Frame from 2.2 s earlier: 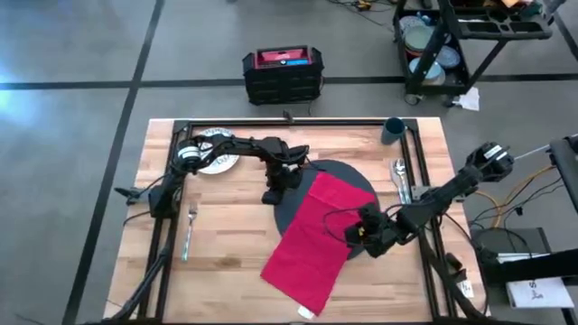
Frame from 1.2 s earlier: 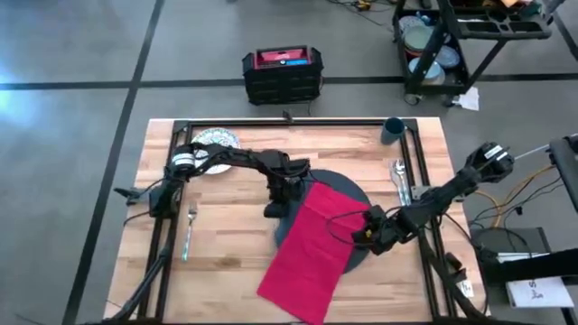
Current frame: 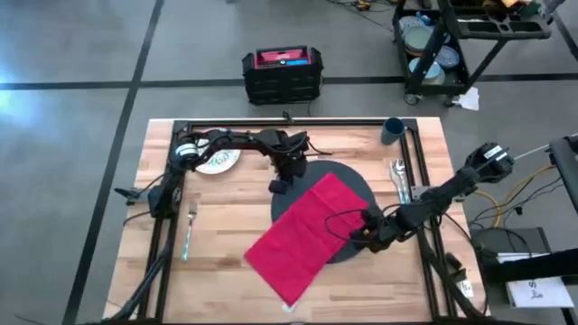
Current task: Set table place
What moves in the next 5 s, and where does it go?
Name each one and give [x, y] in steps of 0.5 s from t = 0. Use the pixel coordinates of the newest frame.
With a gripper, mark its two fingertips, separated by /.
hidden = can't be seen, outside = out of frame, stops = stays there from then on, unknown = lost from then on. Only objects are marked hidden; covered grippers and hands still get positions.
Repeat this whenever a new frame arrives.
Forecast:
dark round placemat: [324, 212] [314, 212] [310, 208] stops
left gripper: [293, 181]/[297, 177] [285, 186]/[289, 181] [282, 188]/[287, 183] [280, 185]/[284, 180] [276, 185]/[281, 179] [269, 210]/[273, 201] [274, 238]/[277, 232] [278, 246]/[280, 242] [273, 248]/[274, 244] [259, 263]/[260, 259] [259, 269]/[262, 262]
right gripper: [358, 233]/[359, 228] [351, 221]/[353, 217] [349, 212]/[350, 208] [348, 209]/[350, 205] [347, 203]/[348, 199] [346, 223]/[347, 218] [344, 241]/[345, 236] [346, 248]/[346, 243] [348, 254]/[348, 250] stops

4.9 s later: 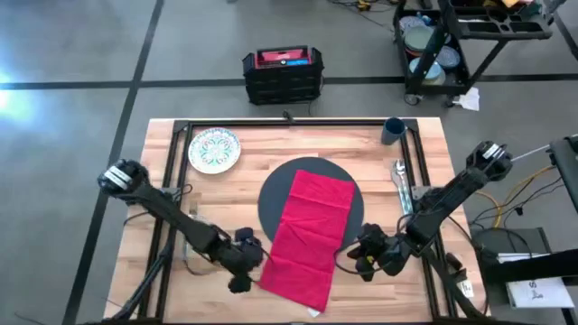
left gripper: [256, 266]/[258, 260] [260, 277]/[263, 270] [257, 282]/[260, 274] [256, 279]/[260, 271] [264, 248]/[267, 241] [278, 180]/[281, 177] [280, 211]/[283, 208] [270, 240]/[272, 236] [271, 247]/[273, 242] [285, 238]/[287, 233] [283, 253]/[285, 248]
right gripper: [348, 255]/[348, 252] [341, 258]/[341, 254] [329, 277]/[329, 273] [322, 295]/[322, 291] [331, 260]/[331, 255] [341, 210]/[341, 207] [337, 225]/[338, 221] [332, 255]/[333, 250] [332, 241]/[333, 235] [337, 188]/[337, 183] [336, 187]/[337, 182]

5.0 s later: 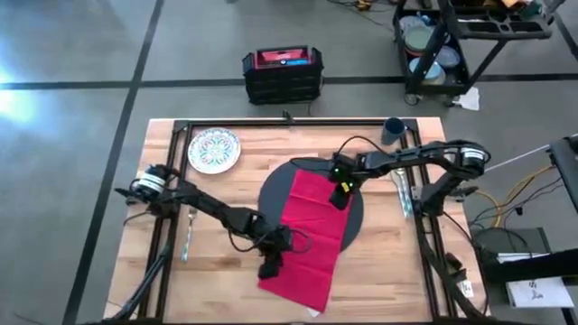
red cloth napkin: [308, 239] [309, 236] [307, 225] [307, 224] [306, 223] [299, 218] [294, 212] stops
dark round placemat: [311, 207] [326, 209] [331, 206] [331, 206] [333, 211] [331, 219] [326, 218] [325, 221] [322, 226] [318, 228] [314, 233]
left gripper: [283, 253]/[285, 248] [272, 234]/[275, 229] [273, 192]/[276, 187] [275, 207]/[279, 202] [273, 226]/[277, 222] [270, 197]/[274, 192] [270, 186]/[274, 182] [266, 198]/[269, 194] [263, 183]/[267, 179] [265, 175]/[269, 171] [264, 180]/[268, 176]
right gripper: [336, 187]/[337, 182] [354, 197]/[355, 192] [355, 211]/[356, 206] [351, 203]/[352, 198] [351, 201]/[352, 197] [352, 226]/[352, 222] [347, 228]/[348, 224] [345, 215]/[346, 211] [345, 229]/[346, 224] [341, 240]/[342, 235] [337, 238]/[338, 234]

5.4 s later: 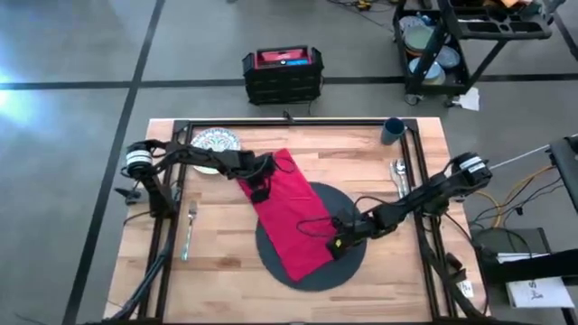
dark round placemat: [311, 237] [305, 241] [299, 245] [303, 249] stops
left gripper: [263, 184]/[267, 181] [264, 183]/[269, 179] [265, 182]/[270, 178] [282, 178]/[286, 174] [277, 163]/[281, 159] [262, 132]/[267, 127] [247, 105]/[254, 97] [251, 112]/[257, 105] [253, 133]/[261, 124] [258, 140]/[266, 130] [262, 151]/[271, 140]
right gripper: [333, 237]/[334, 233] [330, 243]/[330, 239] [326, 249]/[327, 244] [322, 253]/[322, 248] [328, 223]/[328, 217] [343, 152]/[343, 149] [348, 99]/[348, 94] [335, 104]/[334, 94] [330, 129]/[327, 119] [329, 136]/[325, 125] [329, 138]/[324, 127]

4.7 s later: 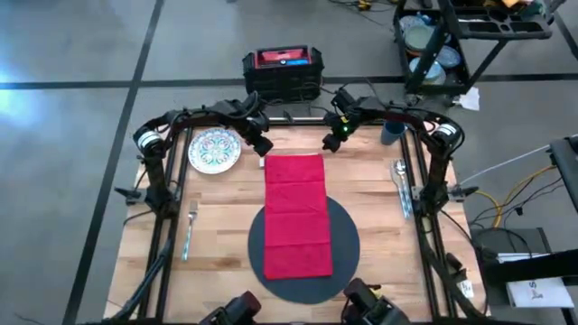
left gripper: [260, 143]/[268, 132] [263, 154]/[272, 143] [265, 158]/[272, 149] [266, 159]/[272, 151] [267, 159]/[272, 152] [268, 159]/[272, 153] [270, 157]/[272, 153] [267, 156]/[270, 153] [267, 158]/[270, 154] [263, 161]/[267, 156] [261, 162]/[267, 155]
right gripper: [329, 138]/[324, 127] [328, 140]/[324, 130] [324, 154]/[320, 147] [325, 153]/[321, 144] [323, 157]/[319, 150] [322, 156]/[319, 152] [323, 153]/[320, 152] [324, 155]/[322, 153] [322, 159]/[319, 157] [318, 164]/[316, 163] [318, 166]/[315, 165]

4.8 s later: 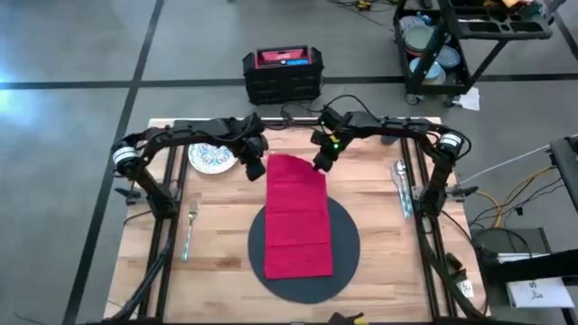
red cloth napkin: [297, 218] [297, 218] [297, 217] [297, 217] [297, 217] [297, 220] [297, 230] [298, 236] [298, 241] stops
left gripper: [257, 166]/[263, 159] [266, 157]/[274, 149] [269, 159]/[277, 151] [270, 159]/[275, 154] [269, 156]/[272, 153] [269, 160]/[271, 158] [266, 184]/[269, 182] [265, 204]/[268, 200] [265, 223]/[266, 219] [268, 234]/[270, 230] [268, 237]/[270, 234]
right gripper: [316, 170]/[313, 168] [321, 162]/[318, 160] [322, 161]/[319, 159] [322, 157]/[319, 155] [322, 159]/[319, 157] [323, 170]/[320, 168] [325, 194]/[322, 192] [327, 210]/[325, 207] [330, 226]/[328, 223] [332, 235]/[331, 232] [332, 240]/[331, 237]

